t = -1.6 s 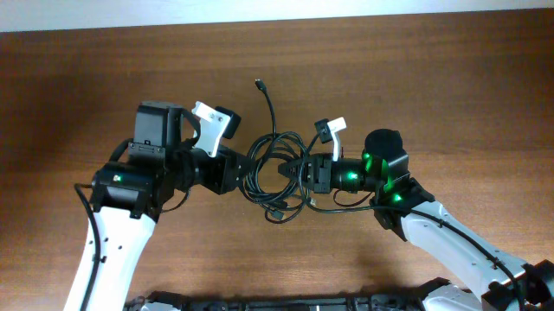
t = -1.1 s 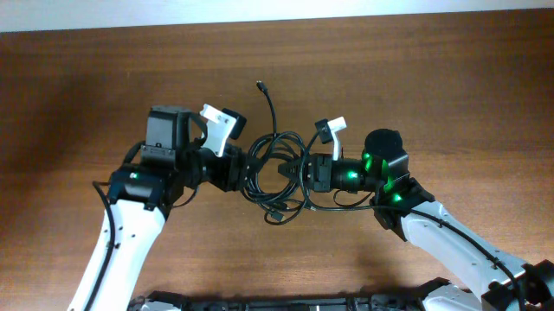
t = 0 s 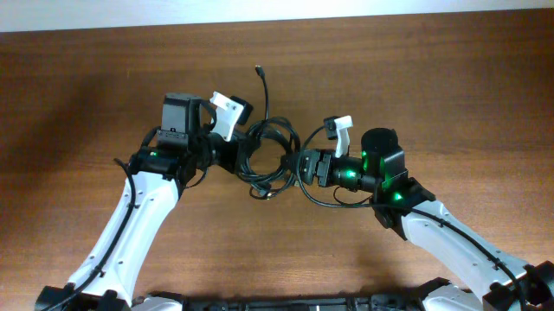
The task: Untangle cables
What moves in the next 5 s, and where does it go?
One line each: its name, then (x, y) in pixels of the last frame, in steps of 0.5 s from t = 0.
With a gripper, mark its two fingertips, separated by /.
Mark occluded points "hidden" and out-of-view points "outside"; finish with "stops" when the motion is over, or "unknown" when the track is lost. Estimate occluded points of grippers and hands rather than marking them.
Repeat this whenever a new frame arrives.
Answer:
black cable bundle: (268, 155) (275, 151) (281, 146) (287, 141) (293, 139) (275, 142) (266, 150) (256, 147) (246, 144) (265, 153) (289, 161)
robot's left gripper: (255, 140)/(257, 142) (265, 158)/(266, 160) (266, 145)/(281, 166) (241, 142)/(273, 131) (236, 175)/(260, 143) (252, 182)/(268, 148) (252, 164)/(257, 152) (237, 151)/(238, 150) (220, 138)/(221, 137) (261, 147)/(262, 147) (257, 147)/(288, 158)
robot's right gripper: (283, 159)/(295, 158) (287, 163)/(301, 149) (299, 160)/(299, 160) (309, 133)/(309, 133) (320, 133)/(320, 133) (294, 136)/(294, 136) (282, 145)/(282, 145) (277, 157)/(286, 168) (285, 172)/(307, 180) (291, 156)/(302, 151) (291, 149)/(291, 149)

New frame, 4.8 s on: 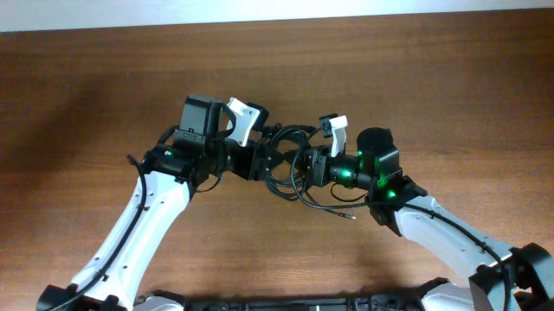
black cable bundle: (288, 163) (290, 158) (292, 153) (280, 150) (260, 148) (271, 151) (261, 152) (237, 139) (248, 147) (266, 158) (279, 161)
robot's left gripper: (263, 148)/(283, 157) (258, 159)/(290, 159) (271, 160)/(282, 153) (252, 151)/(254, 151) (242, 147)/(243, 147) (256, 151)/(257, 151) (247, 152)/(248, 151) (207, 141)/(208, 140) (239, 150)/(241, 150) (243, 151)/(245, 151) (262, 159)/(263, 159)
robot's right gripper: (287, 155)/(287, 155) (294, 145)/(294, 145) (294, 145)/(294, 146) (289, 163)/(301, 169) (290, 141)/(303, 140) (286, 155)/(292, 155) (280, 164)/(280, 164) (277, 180)/(278, 179) (282, 149)/(300, 146) (279, 158)/(287, 157) (290, 164)/(299, 163)

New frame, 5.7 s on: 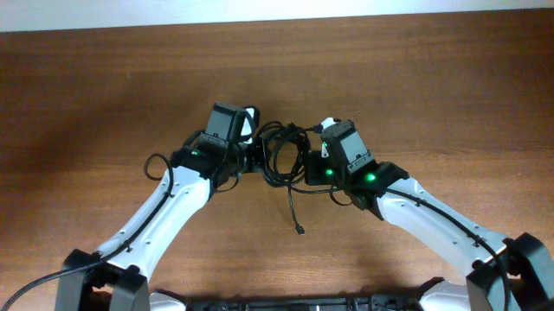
black cable bundle: (285, 155) (290, 155) (275, 150) (259, 146) (251, 143) (253, 142) (263, 147) (262, 147) (252, 141) (237, 131) (232, 127)
robot's left gripper: (268, 152)/(269, 152) (278, 149)/(279, 149) (245, 137)/(247, 137) (225, 143)/(227, 142) (228, 136)/(229, 136) (233, 138)/(234, 137) (246, 142)/(247, 142) (248, 143)/(249, 143) (233, 137)/(235, 137) (203, 127)/(204, 127) (220, 130)/(222, 129)
robot's right gripper: (306, 161)/(307, 161) (309, 159)/(310, 159) (285, 170)/(285, 170) (277, 170)/(279, 169) (297, 163)/(306, 162) (297, 160)/(311, 159) (297, 150)/(306, 149) (281, 157)/(288, 156) (266, 158)/(266, 158) (267, 189)/(267, 189) (273, 164)/(283, 161)

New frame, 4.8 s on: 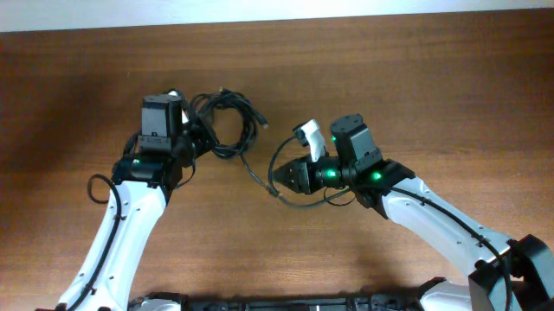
black cable bundle: (228, 124) (238, 130) (234, 126) (231, 125) (242, 131) (257, 140) (263, 143) (252, 137) (240, 133) (261, 139) (270, 142)
robot's left gripper: (208, 128)/(209, 127) (220, 130)/(221, 129) (217, 129)/(218, 128) (213, 128)/(214, 128) (224, 134)/(225, 134) (236, 137)/(238, 137) (255, 142)/(256, 142) (225, 131)/(226, 130) (222, 137)/(223, 136) (244, 145)/(246, 144) (260, 136)/(261, 135)
robot's right gripper: (272, 176)/(280, 172) (270, 173)/(280, 169) (256, 195)/(264, 190) (265, 200)/(265, 200) (255, 181)/(255, 181) (255, 163)/(255, 163) (268, 157)/(276, 158) (269, 149)/(292, 154) (276, 155)/(278, 155) (261, 167)/(264, 165) (277, 151)/(279, 151)

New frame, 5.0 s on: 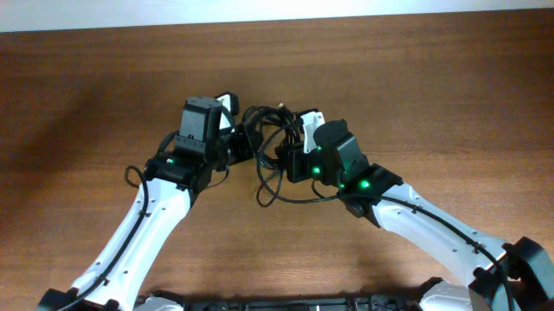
black cable bundle: (270, 142) (262, 132) (253, 125) (248, 119) (250, 114) (252, 109) (244, 128) (238, 140) (245, 144) (243, 154) (226, 132)
robot's left gripper: (260, 136)/(261, 135) (248, 129)/(249, 129) (212, 125)/(213, 124) (230, 129)/(231, 128) (229, 128)/(230, 127) (235, 115)/(235, 114) (224, 135)/(224, 134) (223, 149)/(223, 147) (229, 154)/(229, 153) (223, 152)/(223, 151) (210, 140)/(211, 138)
robot's right gripper: (277, 151)/(279, 151) (278, 157)/(294, 152) (290, 156)/(316, 169) (266, 141)/(284, 162) (275, 126)/(291, 149) (263, 156)/(285, 175) (269, 145)/(285, 153) (258, 159)/(283, 145) (250, 154)/(267, 135) (266, 164)/(266, 164) (279, 161)/(291, 155)

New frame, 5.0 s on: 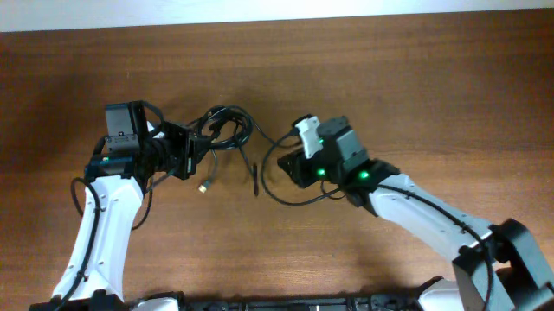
black cable bundle: (226, 132) (235, 129) (243, 111) (233, 117) (266, 128) (262, 125) (269, 129) (279, 131) (284, 133) (294, 139) (297, 142)
robot's left gripper: (210, 140)/(211, 138) (219, 134)/(220, 133) (229, 116)/(230, 115) (216, 116)/(217, 116) (245, 124)/(247, 124) (235, 122)/(237, 122) (245, 127)/(246, 127) (261, 132)/(262, 132) (259, 132)/(261, 132) (278, 141)/(279, 141) (275, 143)/(277, 142)
robot's right gripper: (279, 161)/(291, 155) (271, 154)/(286, 148) (253, 167)/(268, 156) (256, 172)/(256, 172) (284, 122)/(284, 122) (300, 112)/(300, 112) (305, 97)/(305, 97) (307, 82)/(307, 82) (306, 83)/(306, 83) (310, 94)/(310, 94) (311, 88)/(311, 88)

